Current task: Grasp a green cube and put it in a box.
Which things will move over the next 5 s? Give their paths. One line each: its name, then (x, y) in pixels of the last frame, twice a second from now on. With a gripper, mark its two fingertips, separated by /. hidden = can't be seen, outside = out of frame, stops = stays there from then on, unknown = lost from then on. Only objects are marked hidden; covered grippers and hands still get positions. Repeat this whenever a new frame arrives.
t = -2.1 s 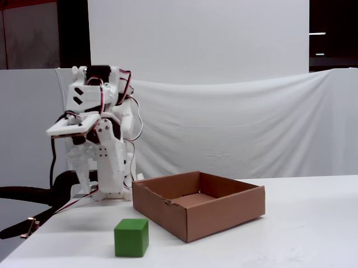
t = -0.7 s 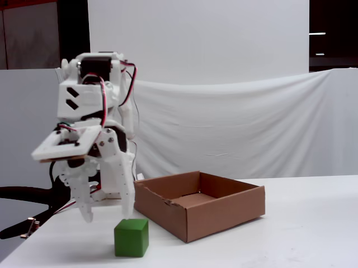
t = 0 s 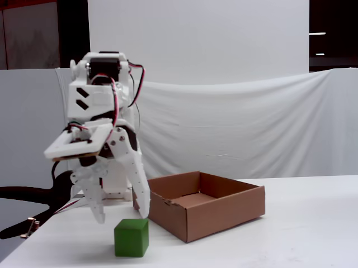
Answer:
green cube: (131, 238) (131, 238) (131, 238) (131, 238) (134, 238) (133, 237) (129, 209) (172, 160) (171, 183) (169, 185) (165, 186)
white robot gripper: (101, 223)/(144, 217) (107, 234)/(150, 231) (110, 237)/(153, 234) (112, 238)/(157, 235) (116, 241)/(155, 238) (116, 241)/(150, 239) (112, 212)/(147, 209) (157, 162)/(187, 156) (159, 186)/(185, 181) (160, 189)/(182, 181) (158, 191)/(177, 181)

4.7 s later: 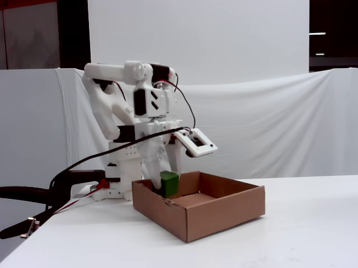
green cube: (166, 185) (165, 186) (175, 190) (174, 195) (174, 199) stops
white robot gripper: (158, 189)/(178, 180) (159, 192)/(176, 182) (169, 195)/(185, 184) (169, 199)/(185, 187) (169, 202)/(185, 190) (139, 202)/(162, 193) (98, 200)/(130, 195) (93, 203)/(121, 199) (88, 205)/(113, 202) (84, 207)/(106, 205) (84, 207)/(106, 205)

